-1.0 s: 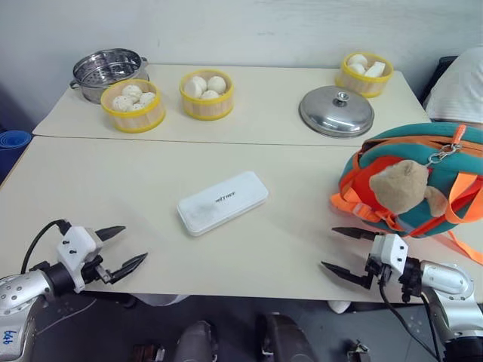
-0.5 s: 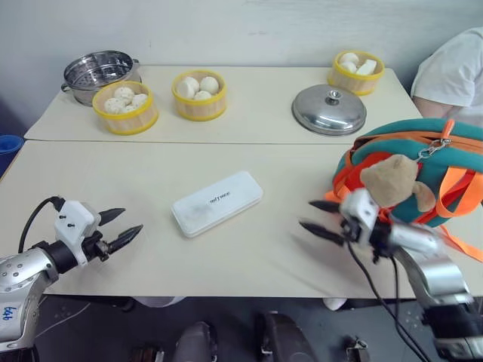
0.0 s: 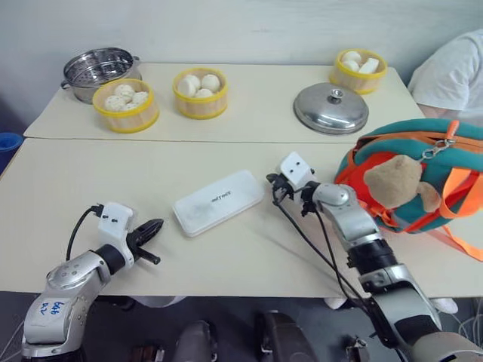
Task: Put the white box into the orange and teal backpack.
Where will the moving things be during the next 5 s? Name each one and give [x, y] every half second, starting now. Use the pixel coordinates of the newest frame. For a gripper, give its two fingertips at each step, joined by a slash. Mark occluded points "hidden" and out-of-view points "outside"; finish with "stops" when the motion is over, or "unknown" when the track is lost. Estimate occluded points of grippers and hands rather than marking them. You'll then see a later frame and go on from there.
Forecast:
white box: [218, 203] [227, 217] [239, 235] [248, 249] [248, 249] [250, 248] [248, 245] [236, 242] [216, 228] [221, 225] [199, 221]
orange and teal backpack: [420, 179] [420, 179] [420, 179] [420, 179] [420, 179] [420, 179] [420, 179] [420, 179] [420, 179] [418, 178] [392, 176]
beige plush keychain: [401, 186] [401, 186] [401, 186] [401, 186] [401, 186] [401, 186] [401, 186] [401, 186] [401, 186] [395, 180] [333, 159]
left gripper: [162, 219]/[163, 222] [170, 226]/[173, 229] [172, 238]/[177, 243] [164, 257]/[168, 256] [190, 248]/[197, 245] [219, 244]/[226, 240] [229, 242]/[235, 238] [220, 241]/[225, 235] [195, 234]/[200, 228] [201, 230]/[205, 225] [180, 227]/[183, 222]
right gripper: [266, 176]/[267, 179] [271, 200]/[272, 202] [288, 229]/[288, 231] [306, 251]/[306, 253] [308, 249]/[308, 251] [303, 244]/[303, 246] [309, 242]/[306, 249] [331, 245]/[321, 263] [426, 258]/[392, 273] [407, 222]/[376, 227] [347, 222]/[330, 216]

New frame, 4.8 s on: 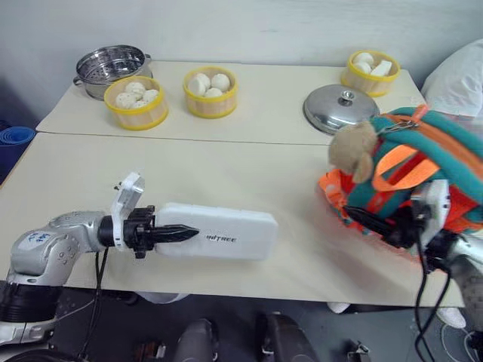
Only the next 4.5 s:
white box: [216, 232] [173, 205] [178, 170] [239, 155] [260, 172] hidden hidden hidden hidden hidden
orange and teal backpack: [412, 173] [361, 180] [333, 183] [339, 185] [340, 185] [339, 179] [343, 177] [343, 174] [344, 171] [339, 171]
beige plush keychain: [353, 150] [303, 173] [283, 189] [297, 199] [295, 203] [292, 188] [288, 176] [274, 177] [260, 178] [234, 183]
left gripper: [196, 237]/[200, 232] [157, 213]/[158, 207] [162, 183]/[162, 176] [227, 164]/[225, 163] [279, 166]/[275, 176] [297, 156]/[294, 176] [278, 151]/[279, 191] [264, 160]/[266, 188] [251, 169]/[253, 185] [220, 179]/[224, 192]
right gripper: [362, 215]/[343, 207] [324, 231]/[311, 230] [309, 241]/[301, 242] [321, 238]/[315, 236] [317, 232]/[311, 231] [309, 226]/[303, 224] [304, 220]/[298, 218] [311, 215]/[305, 211] [317, 209]/[312, 205] [318, 210]/[313, 206]

